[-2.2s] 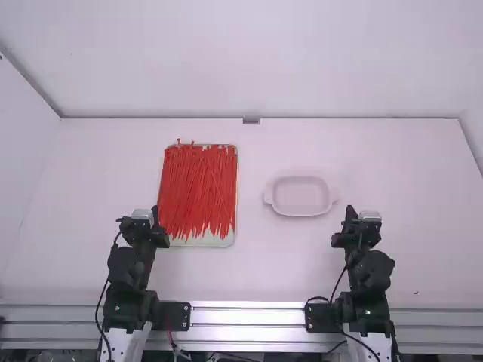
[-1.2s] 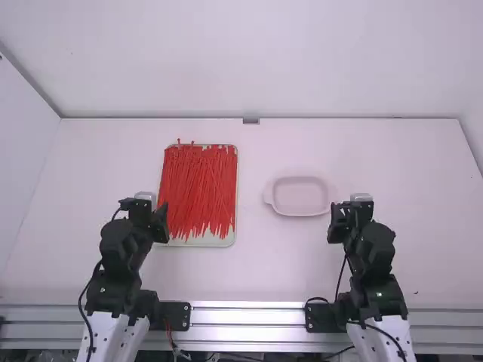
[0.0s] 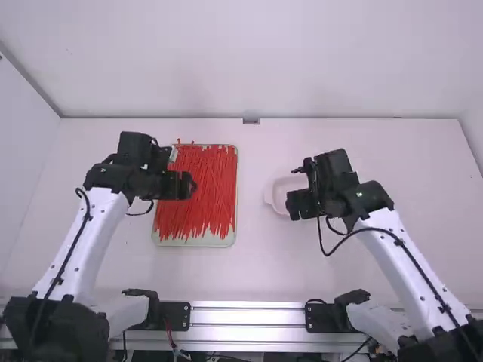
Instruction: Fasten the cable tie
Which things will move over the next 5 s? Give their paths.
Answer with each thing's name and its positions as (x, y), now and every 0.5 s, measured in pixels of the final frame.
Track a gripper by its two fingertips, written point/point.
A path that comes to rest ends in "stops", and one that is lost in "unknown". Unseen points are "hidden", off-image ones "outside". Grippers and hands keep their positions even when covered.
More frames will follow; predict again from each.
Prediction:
robot's left gripper: (168, 189)/(196, 188) (172, 182)/(201, 179) (173, 165)/(202, 162) (181, 141)/(209, 136) (188, 138)/(211, 130) (204, 150)/(219, 145) (201, 149)/(211, 146) (202, 148)/(210, 145) (203, 152)/(208, 150) stops
robot's right gripper: (287, 205)/(317, 198) (272, 202)/(303, 193) (274, 193)/(305, 185) (273, 192)/(303, 184) (277, 193)/(307, 186) stops

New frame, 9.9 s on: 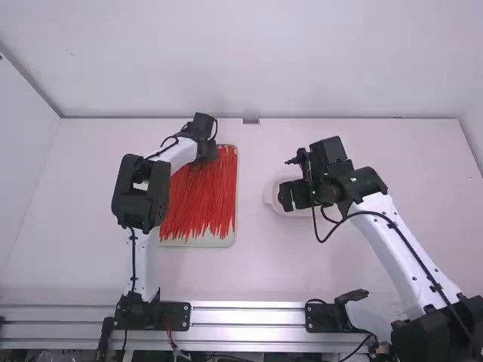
red cable tie: (213, 187) (207, 172) (200, 167) (199, 186) (216, 187) (240, 183) (245, 182) (258, 177) (265, 169) (271, 162) (271, 158)
robot's left gripper: (206, 155)/(207, 155) (197, 123)/(198, 123) (187, 105)/(188, 105) (178, 141)/(179, 141) (204, 137)/(205, 137) (228, 131)/(229, 131) (230, 130)/(230, 130) (211, 122)/(225, 123) (227, 103)/(236, 129) (257, 107)/(253, 135) (272, 113)/(268, 130)
robot's right gripper: (279, 198)/(310, 190) (279, 196)/(310, 188) (276, 193)/(307, 185) (263, 192)/(290, 182) (234, 189)/(257, 173) (225, 176)/(245, 163) (237, 168)/(237, 168) (255, 159)/(255, 159) (269, 150)/(269, 150) (266, 154)/(266, 154) (267, 148)/(267, 148)

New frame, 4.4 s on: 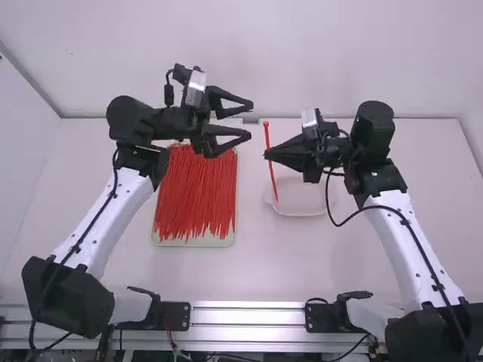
red cable tie: (271, 163) (271, 159) (271, 155) (272, 151) (270, 144) (268, 138) (261, 123) (258, 117) (258, 119) (264, 110) (288, 84)
robot's left gripper: (251, 105)/(249, 134) (272, 113)/(268, 131) (272, 111)/(270, 124) (274, 112)/(273, 120) (275, 116)/(275, 116) (274, 97)/(274, 97) (272, 87)/(272, 87) (263, 80)/(263, 80) (263, 81)/(263, 81) (262, 57)/(261, 101) (238, 67)/(246, 93)
robot's right gripper: (266, 155)/(266, 155) (267, 150)/(267, 150) (267, 145)/(267, 145) (267, 142)/(267, 142) (267, 149)/(267, 137) (266, 166)/(266, 148) (258, 176)/(258, 162) (263, 173)/(262, 158) (258, 165)/(258, 165) (260, 161)/(260, 161) (278, 134)/(278, 134)

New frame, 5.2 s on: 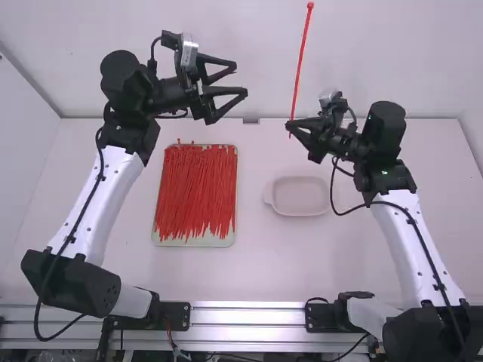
red cable tie: (299, 72) (336, 81) (363, 91) (335, 90) (299, 79) (286, 78) (272, 82) (269, 82) (264, 82) (245, 79) (235, 89)
robot's left gripper: (236, 65)/(246, 91) (235, 63)/(245, 90) (234, 61)/(245, 88) (230, 57)/(244, 79) (226, 53)/(241, 67) (239, 47)/(251, 61) (242, 43)/(255, 49) (243, 41)/(245, 41) (244, 40)/(244, 40) (236, 42)/(236, 42) (207, 42)/(207, 42)
robot's right gripper: (287, 124)/(287, 124) (323, 114)/(323, 114) (348, 137)/(348, 137) (327, 143)/(327, 143) (311, 132)/(311, 132) (308, 129)/(308, 129) (302, 130)/(302, 130) (301, 129)/(301, 129) (299, 127)/(299, 127) (268, 130)/(306, 130) (249, 145)/(294, 139)

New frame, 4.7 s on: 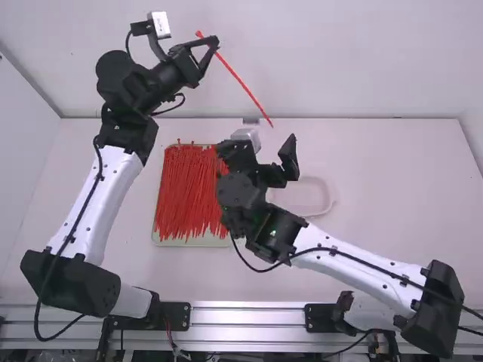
red cable tie: (237, 78) (234, 96) (231, 115) (229, 128) (231, 132) (240, 132) (248, 131) (253, 125) (258, 117) (257, 114) (253, 116)
robot's left gripper: (217, 39)/(217, 39) (214, 50)/(214, 50) (227, 77)/(227, 77) (229, 101)/(229, 101) (232, 103)/(232, 103) (246, 105)/(246, 105) (252, 98)/(252, 98) (252, 94)/(252, 97) (250, 61)/(249, 99) (248, 64)/(248, 83) (251, 68)/(251, 77)
robot's right gripper: (253, 139)/(292, 136) (280, 139)/(332, 133) (302, 149)/(353, 131) (299, 131)/(335, 105) (283, 135)/(294, 105) (253, 147)/(256, 122) (249, 146)/(249, 134) (249, 139)/(249, 139) (260, 123)/(260, 123) (252, 124)/(252, 124) (251, 125)/(251, 125)

